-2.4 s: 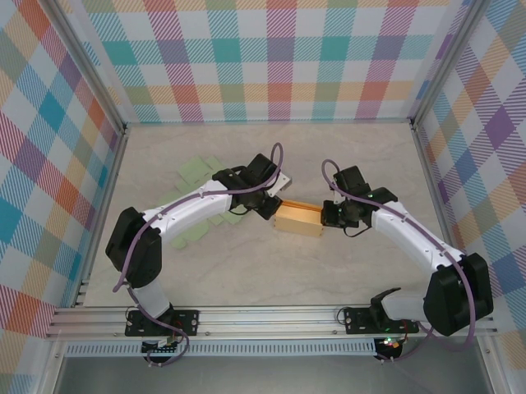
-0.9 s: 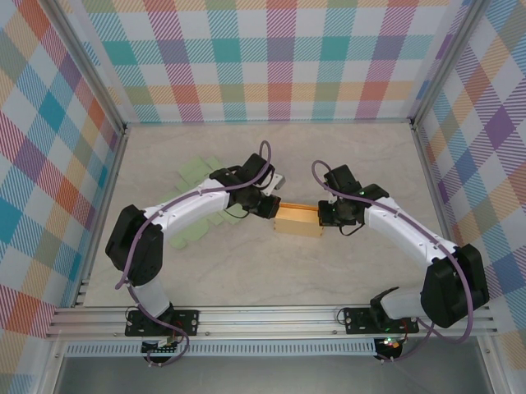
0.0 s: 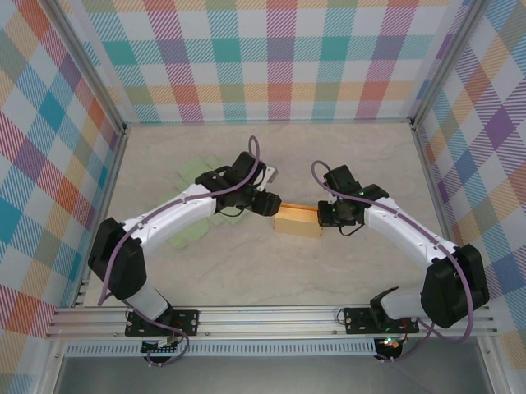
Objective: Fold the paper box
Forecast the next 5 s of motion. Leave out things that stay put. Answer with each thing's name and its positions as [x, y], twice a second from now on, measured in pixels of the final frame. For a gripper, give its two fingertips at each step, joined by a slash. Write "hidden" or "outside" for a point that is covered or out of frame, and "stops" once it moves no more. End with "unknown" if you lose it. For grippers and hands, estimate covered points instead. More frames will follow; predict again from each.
robot's left gripper: [262, 200]/[276, 206] [273, 192]/[289, 198] [274, 201]/[290, 206] [273, 201]/[289, 205] [273, 202]/[289, 206] [268, 204]/[284, 207] [262, 210]/[278, 211] [269, 216]/[277, 215] [272, 215]/[272, 214] [264, 210]/[280, 213] [275, 191]/[293, 213]
robot's right gripper: [322, 219]/[325, 219] [322, 219]/[325, 219] [317, 219]/[328, 219] [316, 212]/[333, 214] [320, 212]/[329, 214] [318, 210]/[325, 211] [318, 209]/[324, 210] [318, 209]/[323, 211] [318, 207]/[321, 208] [318, 210]/[322, 211] [316, 214]/[330, 218]

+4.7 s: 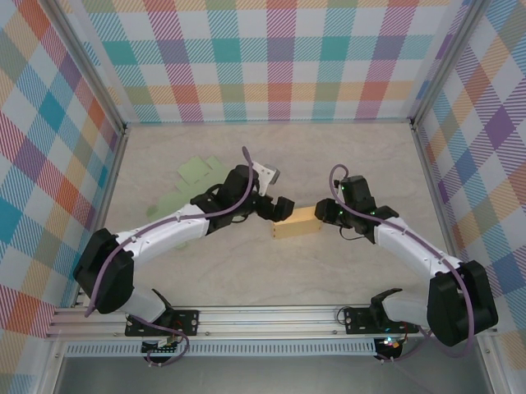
orange paper box: [297, 222] [296, 223] [296, 223] [296, 207] [313, 189] [323, 178] stops
robot's left gripper: [267, 193]/[291, 204] [277, 198]/[291, 224] [287, 208]/[294, 231] [290, 204]/[293, 217] [310, 179]/[312, 192] [318, 167]/[319, 192] [293, 166]/[308, 194] [178, 188]/[209, 181] [150, 222]/[174, 203] [155, 228]/[179, 210] [159, 228]/[183, 210]
robot's right gripper: [317, 210]/[324, 212] [316, 213]/[338, 219] [332, 207]/[360, 216] [338, 206]/[367, 215] [351, 203]/[379, 213] [353, 205]/[381, 214] [350, 197]/[378, 206] [322, 190]/[349, 194] [277, 201]/[293, 205] [247, 214]/[259, 219] [236, 210]/[244, 214]

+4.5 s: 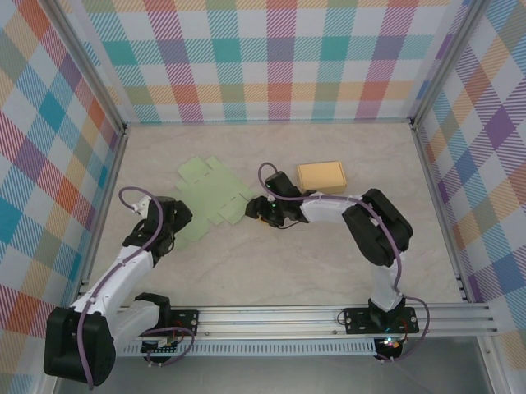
green paper box blank: [201, 203] [211, 203] [221, 203] [232, 204] [246, 213] [249, 215] [251, 214] [263, 213] [278, 217] [279, 222] [283, 223]
robot's left gripper: [155, 228]/[179, 210] [159, 228]/[183, 210] [162, 222]/[186, 206] [173, 176]/[199, 168] [217, 143]/[233, 159] [226, 158]/[234, 177] [226, 174]/[229, 181] [234, 176]/[235, 177] [248, 190]/[249, 190] [249, 190]/[249, 191] [251, 194]/[251, 194]
robot's right gripper: [247, 214]/[259, 219] [236, 210]/[244, 214] [245, 203]/[245, 203] [273, 197]/[274, 197] [289, 204]/[289, 203] [291, 204]/[292, 203] [294, 203]/[294, 203] [300, 201]/[300, 201] [311, 203]/[320, 199] [325, 189]/[342, 190] [316, 207]/[335, 210]

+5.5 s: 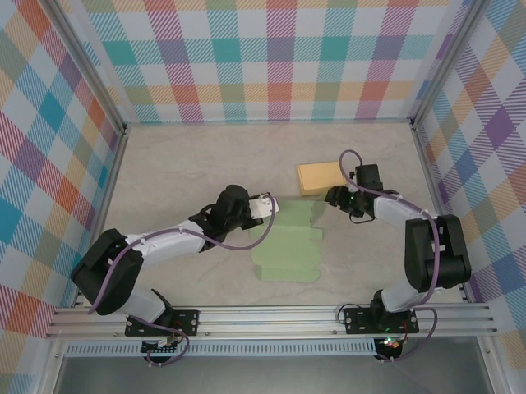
green paper box blank: [287, 237] [293, 219] [300, 216] [303, 214] [303, 215] [304, 216] [307, 217] [307, 215] [309, 214] [310, 215] [316, 226]
robot's left gripper: [262, 200]/[263, 201] [265, 185]/[265, 185] [269, 184]/[269, 184] [274, 186]/[274, 186] [273, 185]/[273, 186] [274, 185]/[275, 186] [277, 188]/[277, 189] [278, 188]/[278, 189] [278, 188]/[278, 189] [278, 189]/[278, 189] [283, 196]/[283, 196]
robot's right gripper: [329, 199]/[342, 205] [338, 184]/[351, 190] [334, 174]/[346, 180] [328, 168]/[340, 173] [318, 171]/[328, 174] [315, 177]/[326, 182] [313, 178]/[319, 182] [336, 190]/[346, 195] [335, 211]/[345, 217] [328, 204]/[336, 209] [325, 205]/[332, 209]

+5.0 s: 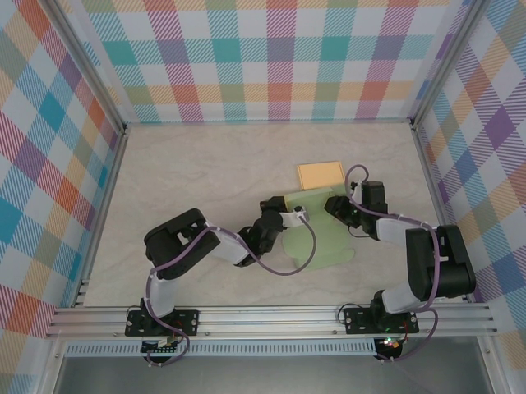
green paper box blank: [316, 226] [317, 226] [317, 226] [317, 225] [316, 221] [315, 218] [315, 218] [316, 218] [316, 217] [316, 214] [315, 211]
robot's left gripper: [283, 196]/[283, 197] [284, 198]/[284, 198] [286, 197]/[286, 197] [290, 193]/[290, 194] [285, 190]/[285, 190] [286, 186]/[286, 187] stops
robot's right gripper: [325, 205]/[332, 209] [351, 191]/[362, 197] [358, 170]/[367, 175] [355, 182]/[361, 188] [349, 186]/[354, 192] [344, 187]/[347, 193] [341, 198]/[343, 203] [338, 198]/[343, 202] [333, 198]/[340, 202] [330, 196]/[338, 199] [328, 192]/[335, 194]

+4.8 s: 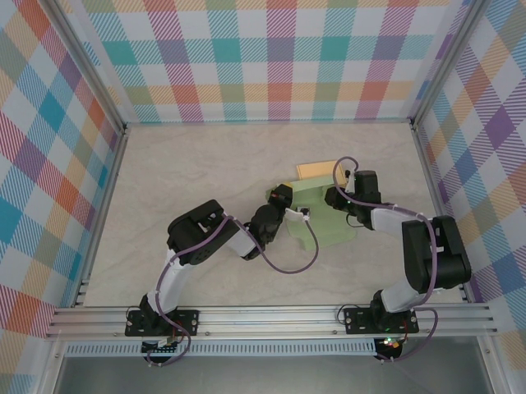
robot's left gripper: [289, 184]/[289, 184] [289, 184]/[289, 184] [288, 173]/[290, 185] [255, 158]/[284, 176] [224, 172]/[253, 169] [253, 179]/[279, 179] [266, 183]/[293, 185] [273, 188]/[299, 190] [270, 189]/[297, 190] [259, 209]/[280, 208] [276, 208]/[295, 208]
robot's right gripper: [329, 194]/[336, 196] [331, 191]/[335, 192] [329, 192]/[333, 192] [331, 193]/[332, 193] [339, 198]/[340, 199] [340, 205]/[341, 206] stops

